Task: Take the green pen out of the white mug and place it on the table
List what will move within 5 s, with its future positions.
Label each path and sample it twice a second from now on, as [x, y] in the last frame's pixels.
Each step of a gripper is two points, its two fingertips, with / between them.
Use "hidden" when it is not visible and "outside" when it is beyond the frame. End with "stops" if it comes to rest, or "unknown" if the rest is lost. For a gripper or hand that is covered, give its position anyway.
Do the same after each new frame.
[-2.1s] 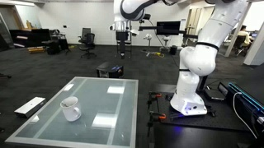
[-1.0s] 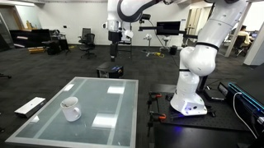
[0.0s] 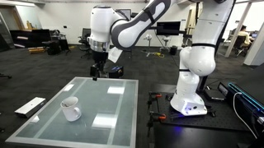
gripper: [100, 71]/[95, 79] [91, 77]/[84, 86] [82, 84]/[74, 93] [80, 85]/[72, 94] [80, 86]/[72, 95] [78, 90]/[72, 98] [75, 94]/[72, 99] [73, 97]/[70, 102] [70, 99]/[68, 103] [69, 100]/[67, 104] [69, 101]/[66, 105]

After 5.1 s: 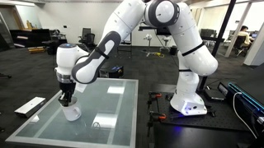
green pen: [68, 109] [68, 109] [68, 109] [68, 109] [68, 109] [68, 108] [68, 107] [68, 101] [67, 94] [68, 87] [75, 82]
gripper: [69, 102]/[66, 106] [69, 102]/[66, 107] [69, 103]/[67, 107] [69, 105]/[68, 106] [68, 105]/[67, 106] [67, 105]/[66, 106] [64, 101]/[63, 102] [64, 95]/[63, 96] [63, 88]/[62, 89] [64, 80]/[63, 82] [71, 74]/[69, 75]

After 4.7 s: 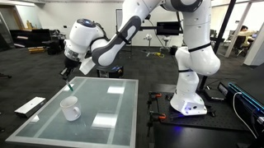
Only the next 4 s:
green pen: [69, 85] [78, 80] [89, 81] [96, 85] [101, 90] [102, 95] [103, 99] [101, 102] [98, 104]
gripper: [66, 78]/[64, 79] [75, 73]/[73, 74] [88, 74]/[86, 75] [95, 78]/[93, 79] [99, 84]/[97, 85] [100, 89]/[99, 90] [100, 94]/[99, 95] [102, 96]/[98, 98] [100, 89]/[91, 94]

